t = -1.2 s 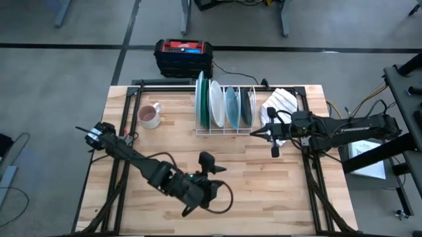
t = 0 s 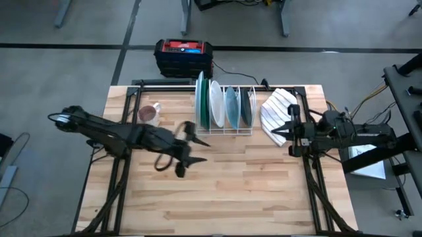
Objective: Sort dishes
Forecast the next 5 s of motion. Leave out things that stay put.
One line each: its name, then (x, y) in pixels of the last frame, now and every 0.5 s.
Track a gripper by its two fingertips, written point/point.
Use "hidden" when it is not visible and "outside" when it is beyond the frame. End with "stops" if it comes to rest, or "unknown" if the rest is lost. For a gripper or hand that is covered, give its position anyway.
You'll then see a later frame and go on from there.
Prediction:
robot's left gripper: (214, 149)/(211, 162) (184, 135)/(184, 147) (172, 129)/(174, 135) (144, 105)/(144, 105) (148, 94)/(148, 94) (139, 86)/(139, 86) stops

